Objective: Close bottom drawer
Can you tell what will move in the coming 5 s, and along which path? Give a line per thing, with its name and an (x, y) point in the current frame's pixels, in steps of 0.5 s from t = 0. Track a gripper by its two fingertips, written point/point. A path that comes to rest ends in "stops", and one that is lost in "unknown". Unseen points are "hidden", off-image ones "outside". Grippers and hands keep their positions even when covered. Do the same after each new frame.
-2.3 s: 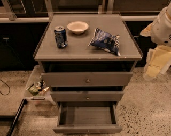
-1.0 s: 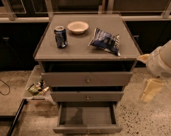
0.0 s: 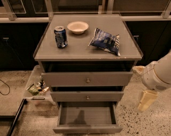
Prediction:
robot gripper with yellow fingers: (133, 68)/(140, 110) (125, 87)/(130, 126) (118, 100)/(121, 135) (115, 112)/(116, 134) (113, 123)/(113, 129) (113, 124)/(113, 128) (111, 124)/(112, 127) (110, 124)/(111, 126) (111, 124)/(111, 126) (110, 124)/(110, 126) (108, 125)/(108, 127)

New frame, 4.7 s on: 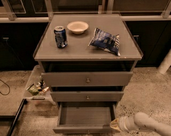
gray bottom drawer with knob: (88, 118) (88, 118) (88, 118) (88, 118) (88, 118) (88, 118) (88, 118) (88, 116) (88, 111) (88, 110) (87, 109)
robot gripper with yellow fingers: (110, 124)/(110, 126) (107, 126)/(108, 128) (105, 128)/(106, 130) (104, 129)/(104, 131) (103, 131)/(103, 133) (103, 131)/(103, 133) (103, 131)/(103, 133) (103, 127)/(105, 135) (104, 119)/(105, 135) (103, 119)/(103, 127) (102, 118)/(103, 120)

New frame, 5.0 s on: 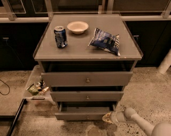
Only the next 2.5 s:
gray bottom drawer with knob: (87, 109) (87, 109) (87, 109) (87, 105) stops
robot gripper with yellow fingers: (102, 118)/(103, 120) (102, 118)/(103, 120) (102, 118)/(103, 120) (104, 110)/(105, 128) (105, 108)/(107, 131) (106, 109)/(108, 132)

